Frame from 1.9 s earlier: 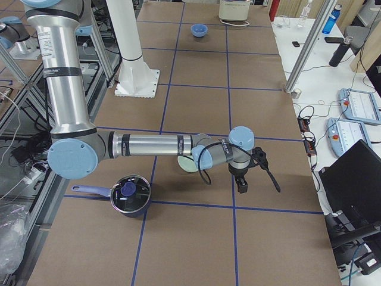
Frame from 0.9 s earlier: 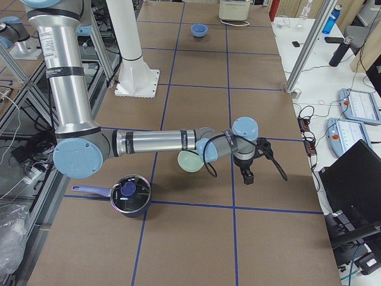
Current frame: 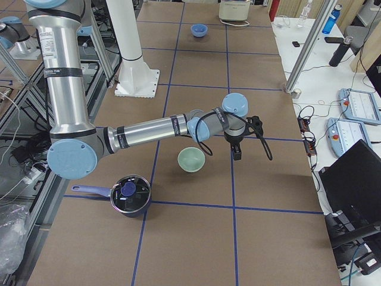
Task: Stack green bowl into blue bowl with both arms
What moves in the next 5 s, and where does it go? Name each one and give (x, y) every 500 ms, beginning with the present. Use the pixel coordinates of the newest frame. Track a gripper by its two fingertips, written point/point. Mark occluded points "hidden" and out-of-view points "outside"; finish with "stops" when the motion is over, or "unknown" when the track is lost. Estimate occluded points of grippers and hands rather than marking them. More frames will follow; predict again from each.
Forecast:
blue bowl: (199, 30) (199, 30) (199, 30) (199, 30) (199, 30) (199, 30) (199, 30) (201, 30) (203, 30) (205, 39) (206, 54)
robot's left gripper: (218, 0)/(218, 5) (216, 12)/(216, 16) (211, 15)/(210, 19) (208, 20)/(208, 24) (204, 23)/(203, 27) (201, 24)/(199, 28) (200, 28)/(200, 30) (200, 29)/(200, 29) (201, 29)/(201, 29) (207, 34)/(207, 34) (205, 50)/(205, 51)
robot's right gripper: (231, 139)/(235, 157) (218, 128)/(221, 144) (201, 140)/(204, 157) (196, 154)/(201, 170) (197, 154)/(202, 170) (198, 153)/(203, 170) (198, 153)/(203, 169) (199, 153)/(203, 170) (199, 154)/(204, 171) (199, 157)/(203, 174) (199, 161)/(202, 178)

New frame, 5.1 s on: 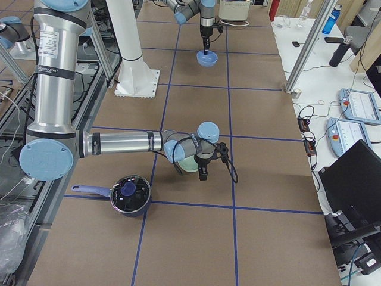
green bowl: (191, 160) (191, 160) (191, 160) (191, 160) (193, 158) (196, 155) (201, 149) (207, 141) (213, 133) (216, 129) (223, 115)
blue bowl: (207, 58) (206, 64) (206, 65) (206, 66) (206, 69) (205, 72) (204, 76) (204, 78) (204, 81) stops
robot's left gripper: (204, 54)/(205, 54) (203, 60)/(204, 61) (203, 61)/(203, 61) (203, 62)/(203, 62) (202, 63)/(202, 64) (201, 67)/(201, 67) (201, 73)/(201, 73) (202, 76)/(202, 76) (202, 76)/(202, 76) (201, 73)/(202, 76) (203, 57)/(204, 61)
robot's right gripper: (199, 161)/(201, 177) (199, 156)/(201, 172) (196, 159)/(198, 175) (195, 163)/(196, 175) (195, 169)/(196, 172) (197, 167)/(197, 168) (206, 153)/(206, 154) (212, 143)/(212, 144) (213, 142)/(213, 142) (215, 140)/(215, 140) (222, 127)/(222, 128)

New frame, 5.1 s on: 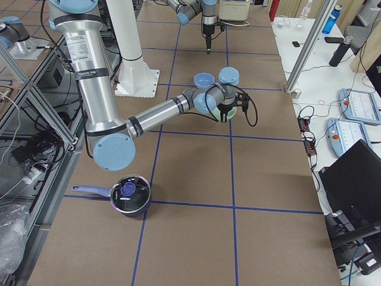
green bowl: (224, 110) (218, 97) (211, 84) (206, 74) (208, 73) (209, 75) (207, 75) (206, 76) (206, 78) stops
robot's left gripper: (206, 51)/(207, 56) (213, 32)/(211, 36) (216, 19)/(213, 23) (217, 12)/(214, 17) (216, 9)/(213, 14) stops
robot's right gripper: (222, 121)/(222, 121) (215, 93)/(215, 93) (208, 83)/(208, 84) (204, 81)/(204, 82) (206, 79)/(206, 80) (208, 81)/(208, 82) (207, 81)/(206, 82) (205, 83)/(205, 83) (203, 84)/(203, 84) (202, 84)/(202, 85) (203, 83)/(203, 88)

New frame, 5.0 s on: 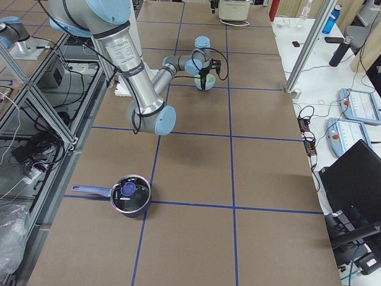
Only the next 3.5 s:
robot's left gripper: (215, 10)/(212, 14) (215, 10)/(212, 14) (216, 8)/(213, 12) (217, 2)/(215, 7) outside/(216, 1) stops
robot's right gripper: (203, 83)/(203, 88) (214, 78)/(214, 89) (236, 86)/(239, 99) (250, 114)/(255, 128) (256, 141)/(263, 158) (245, 163)/(252, 181) (239, 170)/(245, 189) (242, 167)/(250, 185)

